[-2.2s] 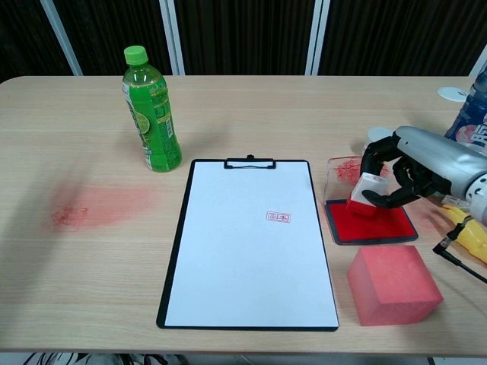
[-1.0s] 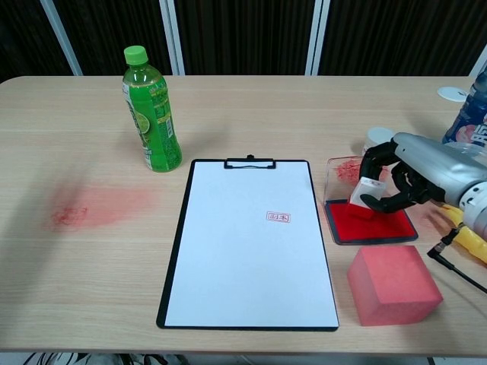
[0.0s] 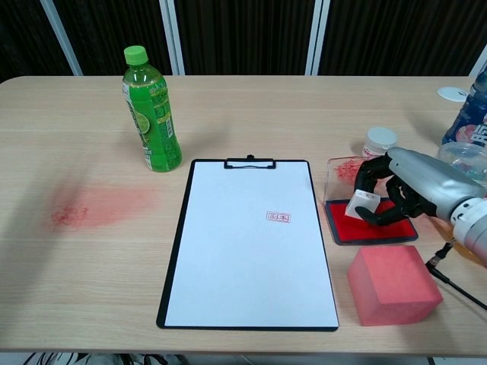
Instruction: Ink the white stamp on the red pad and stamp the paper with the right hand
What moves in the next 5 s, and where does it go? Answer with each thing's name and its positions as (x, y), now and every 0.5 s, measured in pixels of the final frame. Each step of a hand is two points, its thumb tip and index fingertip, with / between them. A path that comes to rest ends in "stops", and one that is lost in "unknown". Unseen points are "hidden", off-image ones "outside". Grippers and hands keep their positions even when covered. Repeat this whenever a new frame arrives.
white stamp with red base: (361, 208) (359, 210) (359, 210) (359, 208) (348, 185) (310, 175) (259, 181) (232, 175) (236, 205) (247, 221) (250, 223)
right robot hand: (358, 210)/(359, 194) (357, 211)/(358, 196) (356, 211)/(358, 196) (356, 209)/(357, 193) (346, 186)/(347, 169) (307, 175)/(308, 157) (254, 182)/(256, 163) (226, 177)/(228, 156) (231, 206)/(233, 187) (242, 222)/(244, 203) (245, 224)/(249, 205)

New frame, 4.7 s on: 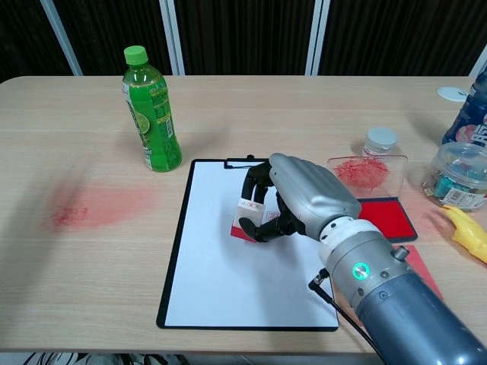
white stamp with red base: (247, 221) (252, 225) (253, 228) (253, 231) (256, 232) (260, 231) (261, 231) (261, 231) (262, 232) (263, 232) (262, 224)
black clipboard with white paper: (249, 240) (249, 240) (249, 240) (249, 240) (253, 240) (257, 240) stops
right robot hand: (243, 221)/(246, 202) (247, 227)/(250, 208) (249, 230)/(252, 211) (248, 233)/(250, 215) (250, 234)/(253, 216) (256, 234)/(259, 216) (256, 234)/(259, 216) (256, 234)/(259, 216) (256, 234)/(260, 217) (257, 235)/(261, 217) (257, 226)/(261, 208)

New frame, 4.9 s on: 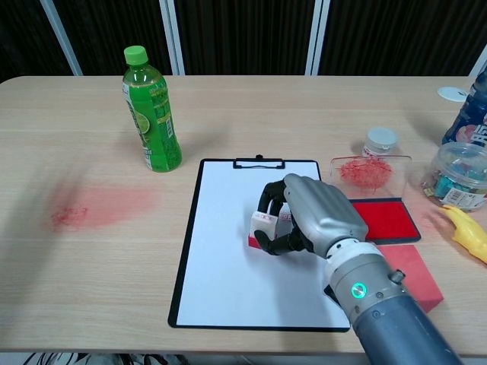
white stamp with red base: (263, 231) (259, 196) (290, 157) (379, 131) (450, 150) (454, 178) (455, 200) (457, 218) (446, 234) (436, 241) (438, 244)
right robot hand: (258, 233)/(262, 215) (253, 197)/(258, 177) (285, 158)/(290, 136) (375, 131)/(380, 109) (447, 149)/(452, 128) (451, 178)/(455, 158) (451, 199)/(455, 179) (453, 218)/(457, 197) (442, 233)/(446, 213) (432, 240)/(436, 220) (433, 243)/(436, 224)

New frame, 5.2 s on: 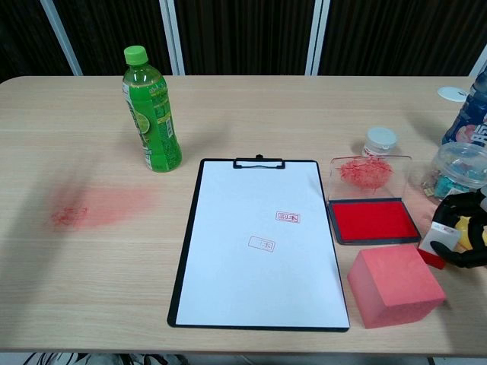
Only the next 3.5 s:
right robot hand: (434, 245)/(438, 226) (435, 246)/(438, 228) (435, 248)/(439, 229) (435, 252)/(439, 232) (434, 255)/(436, 232) (435, 257)/(430, 227) (433, 266)/(423, 204) outside

